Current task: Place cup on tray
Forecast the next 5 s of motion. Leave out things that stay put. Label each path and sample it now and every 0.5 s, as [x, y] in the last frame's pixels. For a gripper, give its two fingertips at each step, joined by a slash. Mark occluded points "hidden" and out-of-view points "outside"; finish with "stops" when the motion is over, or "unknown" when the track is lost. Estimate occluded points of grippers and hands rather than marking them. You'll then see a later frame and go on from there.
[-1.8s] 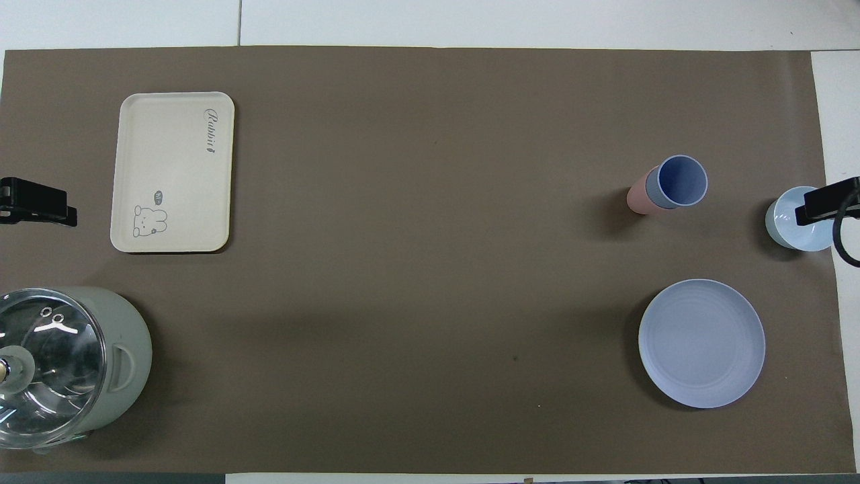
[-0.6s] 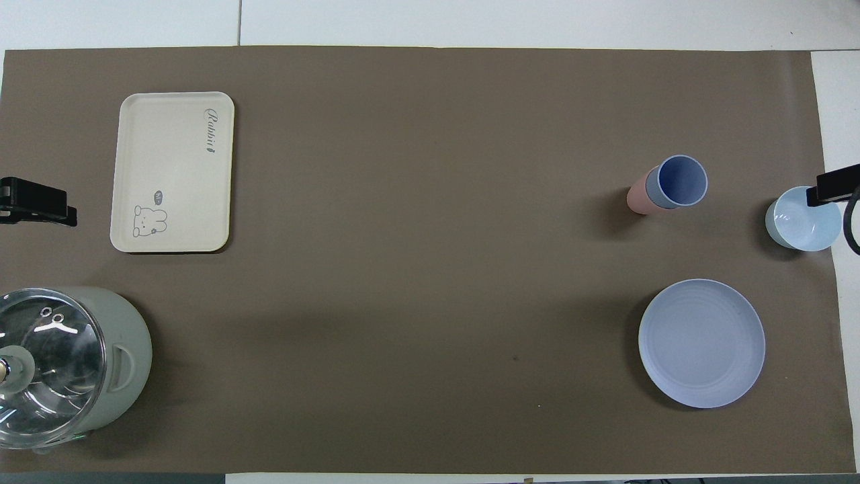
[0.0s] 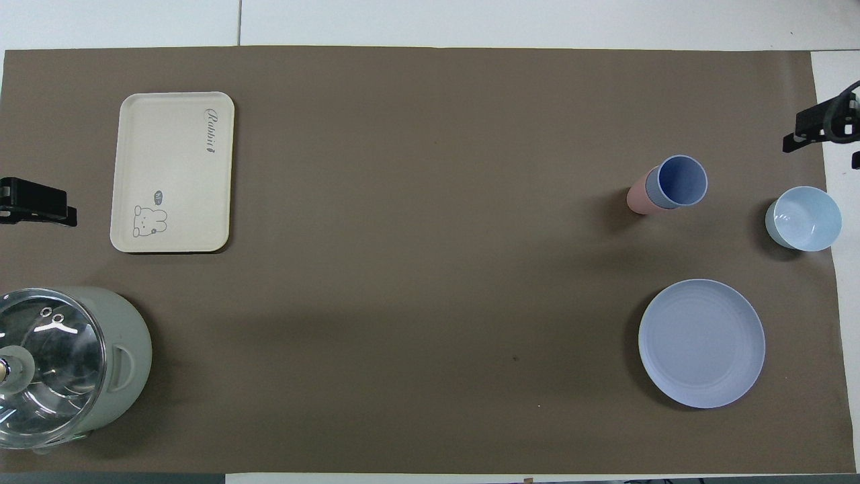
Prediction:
blue cup: [672, 184] [672, 184] [672, 184] [672, 184] [672, 184] [668, 184] [666, 186] [665, 188] [658, 185] [624, 182] [556, 174]
pink cup: [658, 191] [658, 191] [658, 191] [658, 191] [658, 191] [656, 191] [653, 191] [651, 194] [645, 191] [608, 188] [545, 184]
robot's right gripper: [853, 158]/[788, 143] [796, 142]/[747, 114] [754, 151]/[716, 116] [705, 167]/[676, 130] [683, 185]/[657, 145] [672, 198]/[647, 158] [666, 206]/[642, 165] [661, 215]/[638, 175] [648, 211]/[632, 176] [628, 205]/[614, 166] [544, 213]/[531, 173]

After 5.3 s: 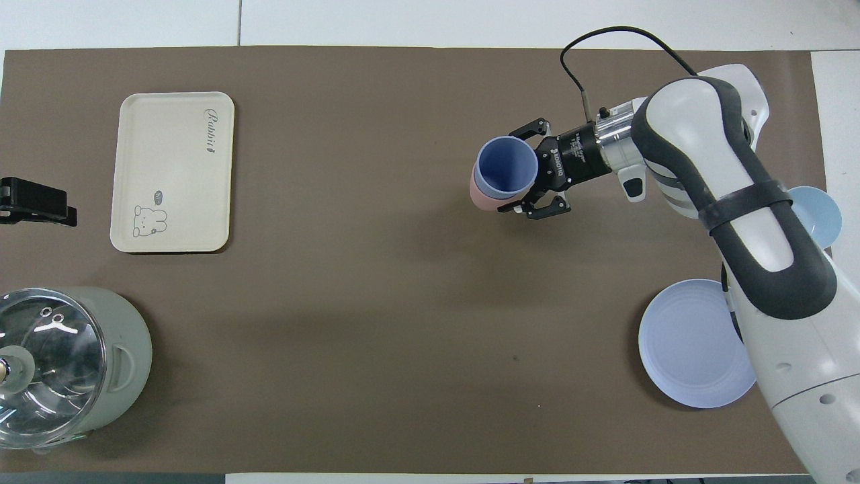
blue cup: [505, 168] [385, 187] [338, 207] [340, 207] [340, 207] [336, 201] [327, 194] [229, 161] [180, 156] [159, 166] [160, 162]
pink cup: [499, 180] [387, 196] [346, 215] [347, 215] [347, 215] [344, 213] [344, 212] [382, 197] [526, 175] [639, 186] [687, 189]
robot's left gripper: [67, 217]/outside [137, 186]/[65, 202] [268, 187]/[207, 210] [310, 194]/[252, 218] [328, 200]/[287, 219] [318, 211]/[316, 212] [305, 205]/[303, 207] [198, 172]/[196, 174] [156, 163]/[154, 164] [138, 174]/[136, 175] [139, 169]/[137, 169]
robot's right gripper: [494, 208]/[485, 166] [391, 225]/[390, 182] [350, 244]/[353, 200] [350, 244]/[355, 201] [350, 244]/[355, 201] [348, 239]/[354, 196] [347, 240]/[353, 197] [384, 228]/[390, 187] [517, 201]/[515, 160] [638, 212]/[630, 171] [687, 212]/[678, 172]

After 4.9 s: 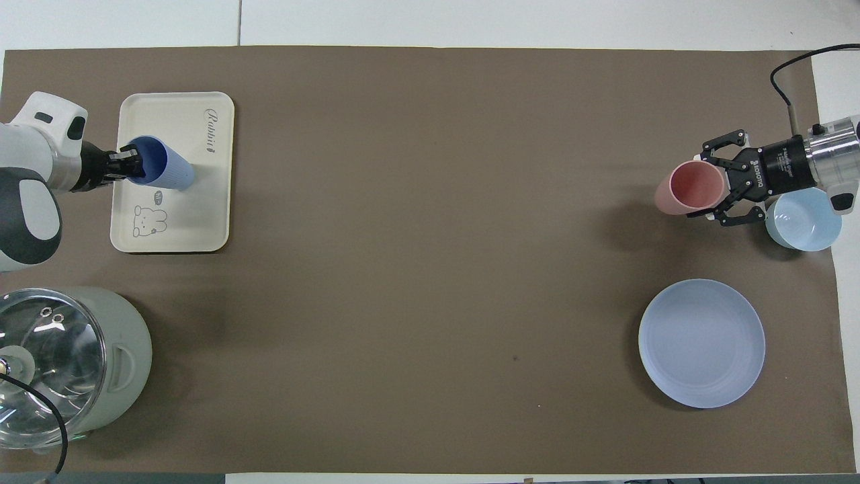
robot's left gripper: [138, 170]/[137, 170] [144, 166]/[135, 170] [149, 149]/[100, 160] [127, 185]/[63, 183] [97, 208]/[28, 208] [98, 210]/[30, 210] [91, 211]/[21, 210] [90, 212]/[19, 211] stops
robot's right gripper: [686, 213]/[676, 173] [678, 212]/[664, 176] [678, 210]/[664, 175] [685, 222]/[667, 178] [698, 224]/[678, 181] [744, 220]/[721, 175] [806, 194]/[760, 156] outside/[822, 173] outside/[820, 210] outside/[832, 202] outside/[799, 207]

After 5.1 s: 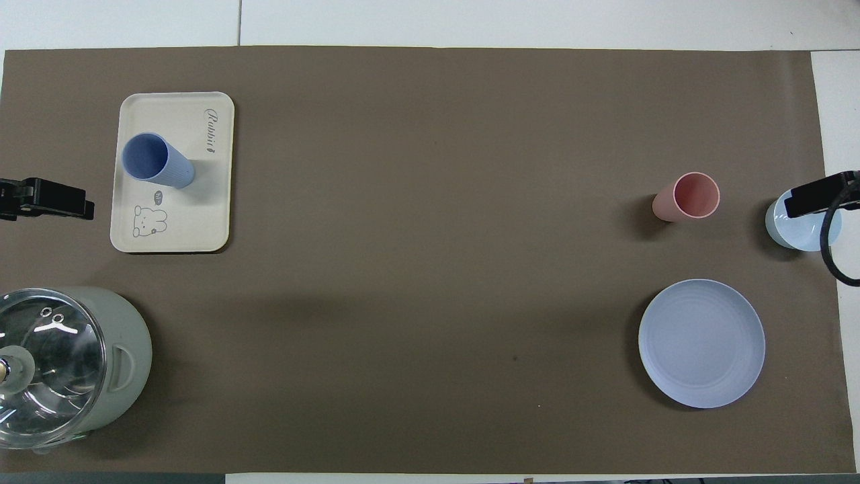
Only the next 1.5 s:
robot's right gripper: outside/[793, 207] outside/[804, 207] outside/[814, 207] outside/[817, 208]

